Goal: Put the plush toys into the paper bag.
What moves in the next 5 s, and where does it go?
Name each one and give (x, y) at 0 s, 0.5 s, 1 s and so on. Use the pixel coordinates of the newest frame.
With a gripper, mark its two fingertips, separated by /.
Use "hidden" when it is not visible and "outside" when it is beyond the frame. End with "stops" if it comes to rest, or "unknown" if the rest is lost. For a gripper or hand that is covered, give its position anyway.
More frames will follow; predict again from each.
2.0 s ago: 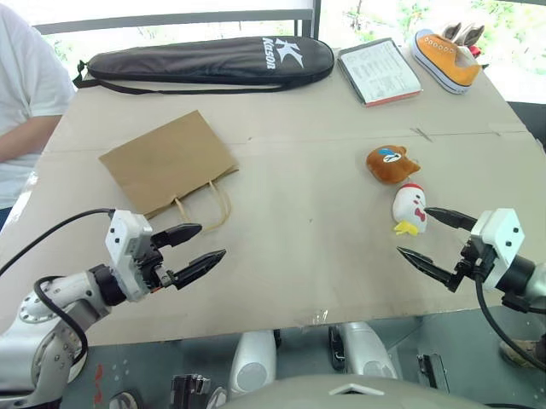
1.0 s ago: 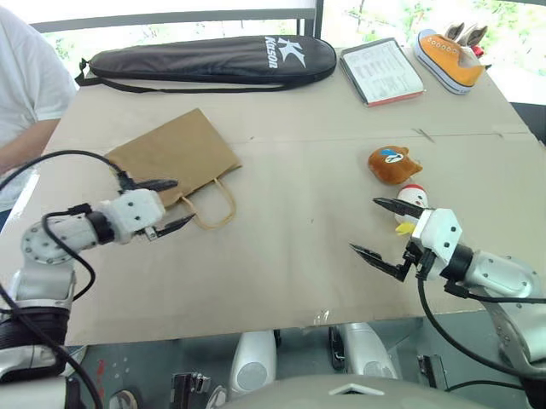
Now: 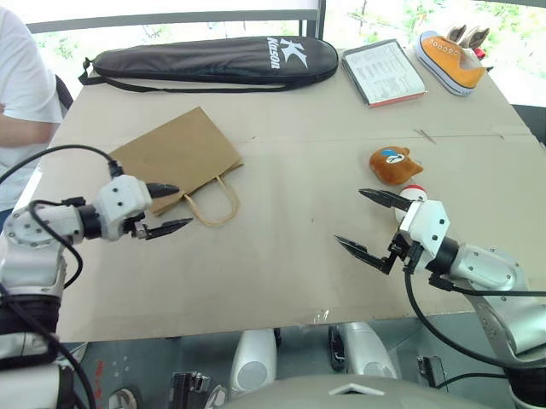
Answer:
brown paper bag: (174, 162) (174, 162) (241, 186) (256, 187) (254, 177) (254, 167) (256, 164) (259, 164) (264, 169) (266, 170) (259, 165)
white chicken plush with red cap: (409, 209) (409, 209) (409, 209) (409, 209) (409, 209) (409, 209) (410, 209) (414, 211) (358, 166) hidden (322, 164)
left gripper: (180, 189)/(194, 219) (212, 187)/(218, 199) (294, 175)/(297, 178) (301, 162)/(304, 165) (281, 113)/(283, 117) (258, 107)/(260, 109) (266, 116)/(269, 119) (281, 119)/(283, 122) (290, 123)/(293, 125) (305, 134)/(307, 136) (281, 126)/(284, 129)
right gripper: (358, 190)/(334, 235) (361, 191)/(334, 236) (317, 163)/(292, 199) (273, 190)/(270, 196) (258, 174)/(253, 184) (254, 170)/(247, 182) (340, 125)/(306, 151) (418, 209)/(404, 219) (354, 159)/(349, 172) (258, 165)/(256, 179) (317, 150)/(310, 182)

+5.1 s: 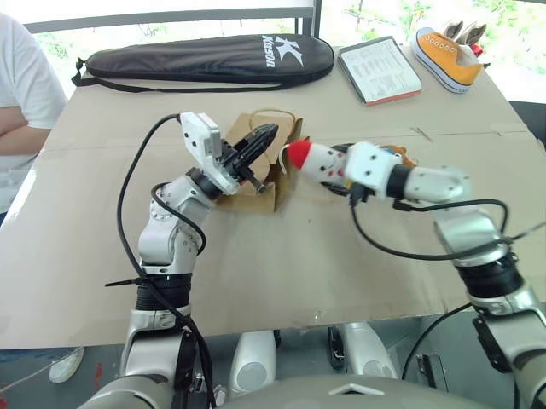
brown paper bag: (258, 164) (268, 169) (275, 172) (267, 170) (264, 167) (264, 174) (248, 170) (250, 171) (241, 167) (249, 164) (278, 154)
white chicken plush with red cap: (322, 164) (310, 173) (285, 180) (275, 176) (275, 170) hidden hidden hidden (242, 162) (255, 157) (299, 146)
brown bear plush: (392, 164) (392, 164) (392, 164) (393, 164) (378, 165) (280, 180) (264, 185) (269, 186) (260, 179) (260, 173) (284, 152)
left gripper: (276, 124)/(279, 127) (297, 124)/(300, 126) (296, 131)/(298, 133) (275, 126)/(277, 129) (277, 117)/(280, 119) (291, 116)/(293, 118) (278, 132)/(281, 135) (251, 121)/(255, 123) (221, 86)/(225, 89) (220, 89)/(223, 92) (228, 88)/(232, 91)
right gripper: (328, 147)/(321, 182) (312, 155)/(305, 190) (302, 155)/(293, 196) (365, 148)/(348, 184) (374, 153)/(362, 170) (276, 165)/(268, 191) (278, 170)/(269, 193) (321, 169)/(304, 198) (332, 185)/(312, 194) (313, 147)/(309, 151) (334, 79)/(330, 83)

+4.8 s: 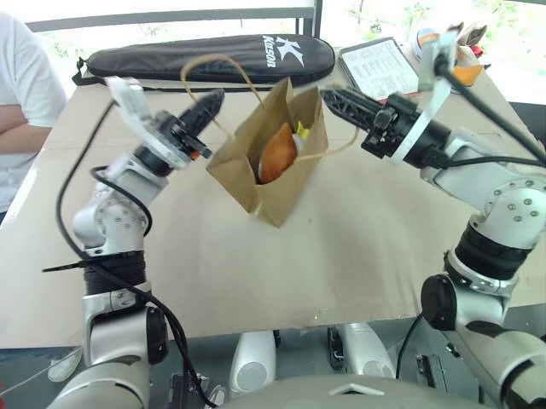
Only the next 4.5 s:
brown paper bag: (270, 155) (290, 152) (282, 152) (279, 152) (280, 147) (286, 141) (286, 140) (305, 151) (312, 178) (306, 183)
white chicken plush with red cap: (290, 147) (312, 144) (302, 147) (299, 147) hidden (296, 137) (292, 133) hidden hidden hidden
brown bear plush: (278, 154) (293, 148) (287, 151) (286, 151) (275, 143) (281, 139) (276, 134) hidden hidden (300, 176)
left gripper: (221, 89)/(224, 92) (240, 87)/(243, 89) (238, 93)/(242, 96) (216, 125)/(229, 136) (242, 156)/(263, 174) (260, 157)/(286, 176) (257, 155)/(278, 164) (266, 162)/(272, 165) (258, 173)/(266, 184) (224, 175)/(240, 202)
right gripper: (322, 89)/(319, 93) (351, 64)/(347, 68) (346, 111)/(348, 117) (382, 140)/(369, 160) (307, 163)/(302, 173) (274, 177)/(272, 182) (287, 182)/(282, 193) (361, 183)/(342, 223) (414, 188)/(389, 232) (431, 190)/(404, 232)

